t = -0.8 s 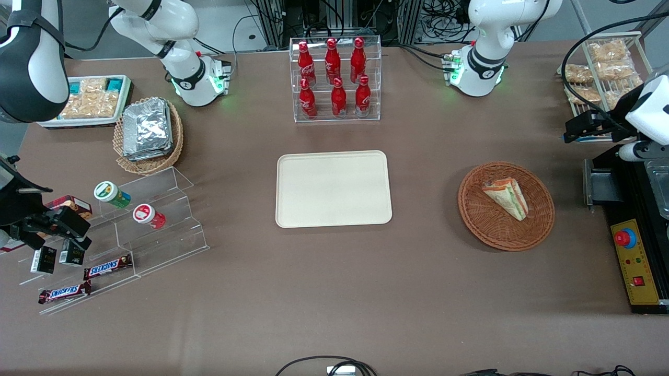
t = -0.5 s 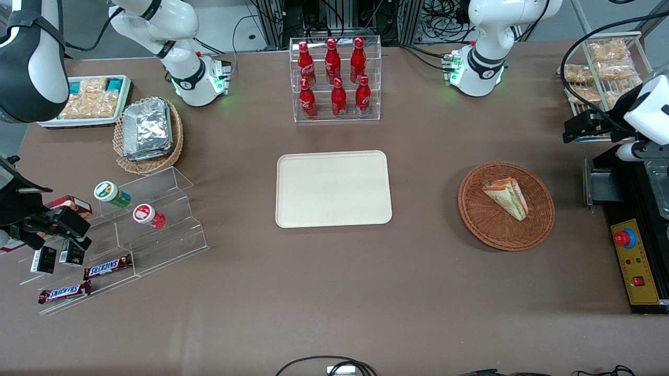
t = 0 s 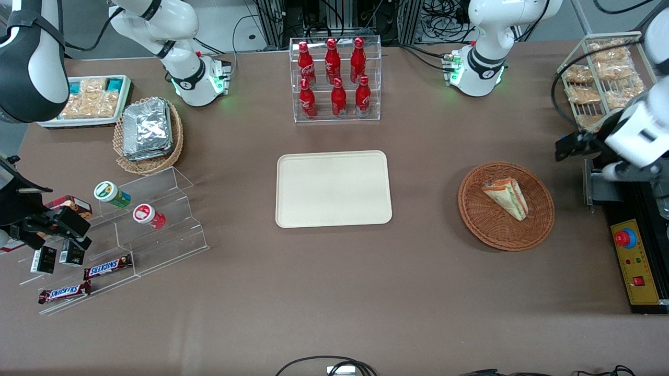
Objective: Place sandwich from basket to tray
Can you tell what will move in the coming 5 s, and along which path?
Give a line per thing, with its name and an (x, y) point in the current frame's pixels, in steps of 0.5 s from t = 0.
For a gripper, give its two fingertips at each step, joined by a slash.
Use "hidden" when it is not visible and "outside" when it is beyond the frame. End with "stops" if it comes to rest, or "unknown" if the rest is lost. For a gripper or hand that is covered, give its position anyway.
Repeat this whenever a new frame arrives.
wrapped triangular sandwich: (507, 197) (507, 197) (507, 197) (507, 197) (507, 197) (509, 198) (526, 196) (537, 197) (497, 196) (440, 189) (389, 181)
gripper: (558, 159)/(599, 158) (520, 186)/(553, 182) (507, 192)/(535, 183) (497, 198)/(522, 187) (494, 196)/(518, 184) (501, 194)/(514, 188) (517, 188)/(524, 185) (539, 188)/(546, 185) (493, 185)/(501, 184) (432, 168)/(439, 169) (388, 164)/(394, 165)

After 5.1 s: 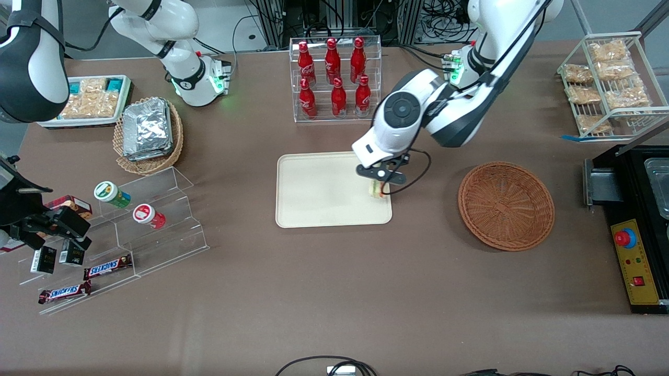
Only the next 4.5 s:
wrapped triangular sandwich: (377, 180) (370, 180) (366, 181) stops
gripper: (377, 162)/(383, 164) (367, 168)/(372, 169) (364, 170)/(369, 171) (358, 169)/(374, 171) (352, 175)/(379, 176) (367, 196)/(396, 191) (417, 217)/(448, 204) (464, 216)/(497, 201) (531, 191)/(569, 182) (576, 155)/(621, 154)

